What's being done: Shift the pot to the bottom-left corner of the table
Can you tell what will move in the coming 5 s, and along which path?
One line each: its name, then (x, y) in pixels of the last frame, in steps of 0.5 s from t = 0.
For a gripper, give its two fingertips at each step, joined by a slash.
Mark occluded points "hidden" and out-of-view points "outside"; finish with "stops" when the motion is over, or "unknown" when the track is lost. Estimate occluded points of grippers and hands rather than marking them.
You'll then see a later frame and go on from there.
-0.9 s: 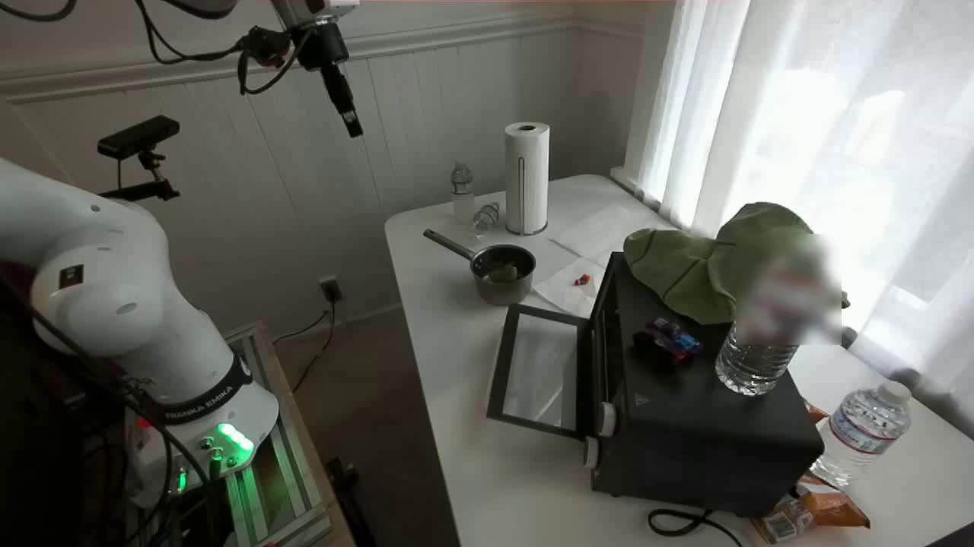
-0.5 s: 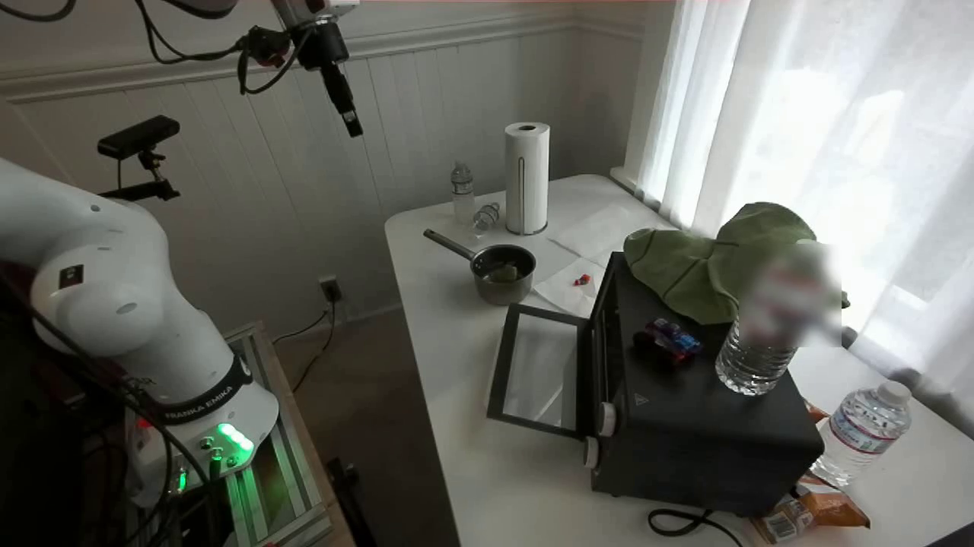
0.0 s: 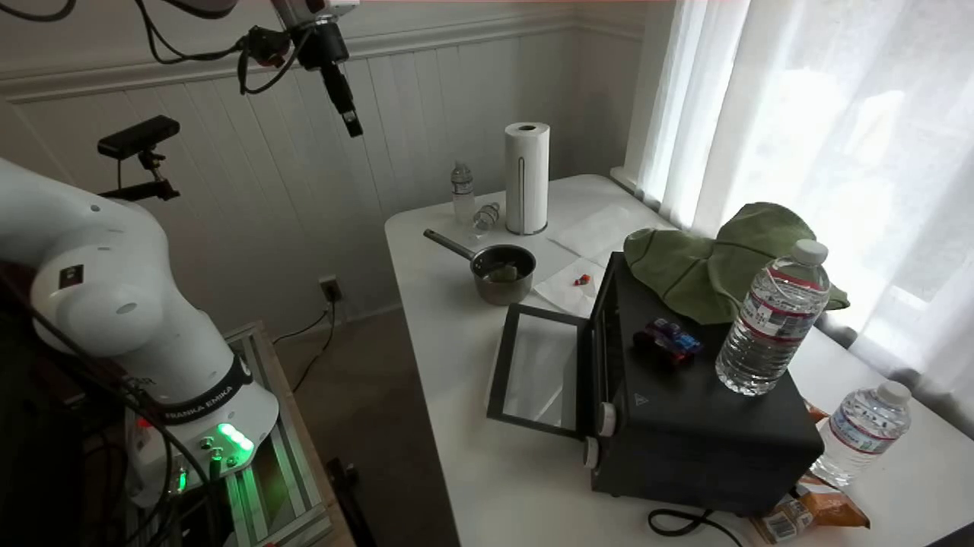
gripper: (359, 134)/(360, 132) (372, 147)/(377, 141) (411, 191)/(427, 176) (425, 226)/(448, 208) (426, 227)/(449, 209) (440, 257)/(463, 237) (447, 279)/(471, 259) (455, 290)/(478, 268) (461, 295)/(483, 271) (466, 300)/(487, 276) (475, 297)/(485, 286)

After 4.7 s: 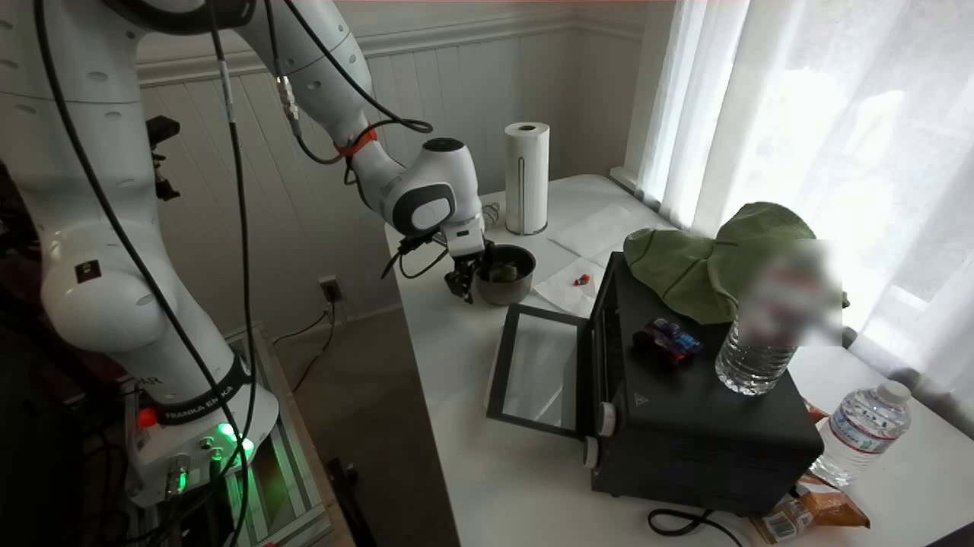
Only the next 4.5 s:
metal saucepan: (499, 272) (497, 264) (495, 256) (492, 248) (467, 236) (441, 230) (429, 227) stops
gripper: (469, 301)/(486, 284) (478, 292)/(483, 288) (480, 286)/(482, 284) (475, 260)/(477, 258) (455, 241)/(456, 239) (424, 235)/(425, 234) (404, 228)/(406, 227) (397, 229)/(399, 227) (405, 228)/(408, 225) (390, 221)/(403, 208)

